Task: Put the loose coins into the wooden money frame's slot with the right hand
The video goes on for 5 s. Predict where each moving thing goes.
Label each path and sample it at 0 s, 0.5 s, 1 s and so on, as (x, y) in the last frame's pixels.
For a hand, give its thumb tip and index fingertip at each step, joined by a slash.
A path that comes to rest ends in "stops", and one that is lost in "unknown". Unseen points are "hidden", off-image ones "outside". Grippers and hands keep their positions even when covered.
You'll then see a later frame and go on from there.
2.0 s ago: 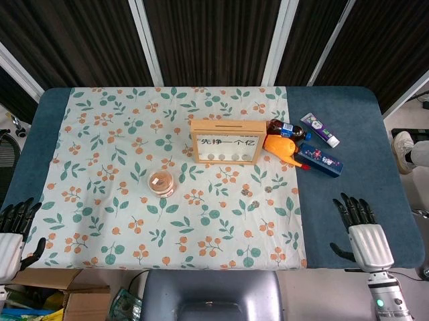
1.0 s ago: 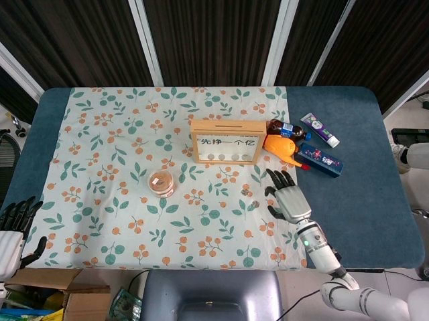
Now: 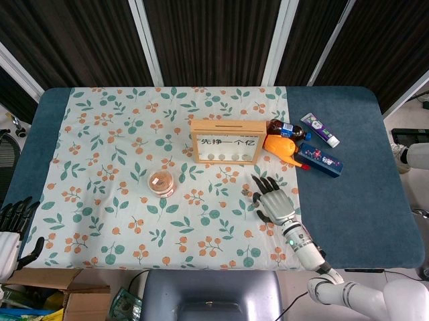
silver coin: (255, 204) (255, 204) (255, 204) (254, 203) (252, 199) (249, 185) (241, 142) (231, 119) (235, 123) stops
right robot hand: (258, 211)/(255, 202) (256, 209)/(254, 201) (255, 207)/(254, 201) (252, 204)/(253, 200) (251, 200)/(252, 197) (247, 185)/(249, 183) (240, 142)/(243, 140) (230, 120)/(232, 118) (233, 124)/(235, 122) (237, 125)/(239, 122) (235, 127)/(237, 124)

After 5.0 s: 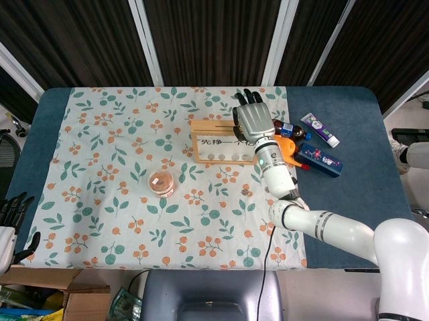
silver coin: (237, 126) (238, 152) (239, 158) stops
right robot hand: (235, 127)/(237, 124) (235, 125)/(233, 119) (246, 167)/(243, 147) (258, 197)/(256, 185) (253, 197)/(251, 190) (249, 196)/(247, 190) (249, 196)/(247, 190) (248, 196)/(246, 190) (247, 196)/(245, 189) stops

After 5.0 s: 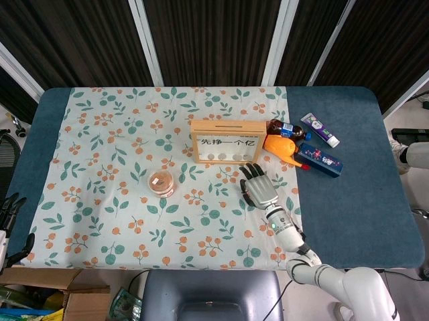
silver coin: (245, 192) (244, 191) (243, 189) (233, 178) (232, 130) (233, 120) (236, 121) (237, 124) (237, 127) (235, 156) (232, 157)
right robot hand: (245, 194)/(244, 191) (243, 193)/(243, 190) (243, 190)/(243, 187) (231, 179)/(232, 177) (231, 131)/(232, 129) (232, 121)/(234, 119) (235, 123)/(236, 120) (235, 125)/(237, 123) (237, 126)/(237, 124) (238, 125)/(237, 120) (257, 153)/(254, 136)

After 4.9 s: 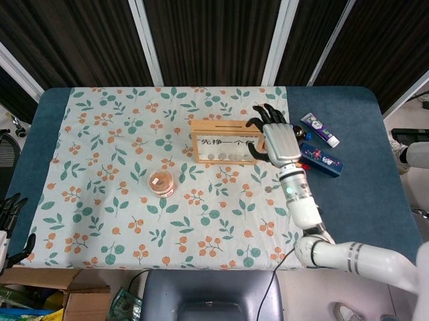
silver coin: (268, 189) (268, 189) (268, 189) (268, 189) (268, 189) (268, 189) (269, 190) (271, 191) (272, 191) (265, 185) (255, 175)
right robot hand: (249, 143)/(247, 126) (289, 195)/(285, 179) (281, 196)/(277, 183) (275, 197)/(272, 186) (272, 197)/(269, 187) (271, 197)/(267, 188) (270, 194)/(269, 189) (271, 194)/(271, 189) (271, 192)/(272, 189) (264, 187)/(265, 184) (253, 176)/(255, 173)

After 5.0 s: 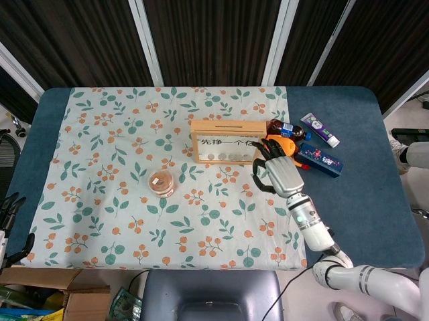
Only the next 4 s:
silver coin: (255, 175) (241, 126) (238, 122) (243, 124) (238, 126) (213, 156) stops
right robot hand: (253, 176)/(255, 173) (241, 128)/(242, 125) (237, 124)/(238, 121) (242, 126)/(243, 123) (238, 128)/(237, 123) (247, 137)/(241, 117) (295, 191)/(292, 152) (335, 232)/(338, 193) (336, 236)/(340, 195)

